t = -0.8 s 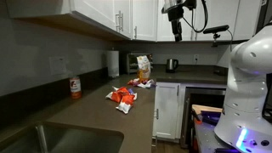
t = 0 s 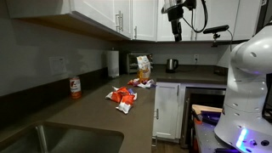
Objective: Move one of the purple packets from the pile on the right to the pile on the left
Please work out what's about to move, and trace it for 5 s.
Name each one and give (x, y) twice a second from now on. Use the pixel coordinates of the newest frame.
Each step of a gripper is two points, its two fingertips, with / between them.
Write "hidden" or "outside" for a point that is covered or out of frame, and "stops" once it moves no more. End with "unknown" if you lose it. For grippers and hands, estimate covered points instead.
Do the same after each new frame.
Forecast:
gripper: (180, 41)/(178, 42) (169, 45)/(165, 46) (155, 57)/(150, 59) (148, 63)/(143, 66) (143, 61)/(137, 65) (143, 65)/(138, 71) (146, 71)/(140, 78) (144, 76)/(137, 82) (142, 75)/(135, 81) (139, 75)/(132, 81) (140, 77)/(134, 83)

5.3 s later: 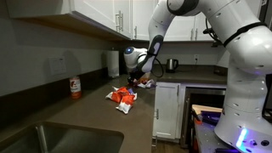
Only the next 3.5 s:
orange, white and purple snack packet: (134, 82) (133, 82) (131, 80) (132, 72) (134, 71) (130, 75) (130, 86) (129, 96)
gripper: (139, 78)/(133, 84) (134, 79)/(131, 83) (131, 78)/(131, 79) (132, 71)/(132, 71) (137, 71)/(137, 71) (129, 72)/(129, 72) (124, 78)/(124, 78) (131, 77)/(127, 79)

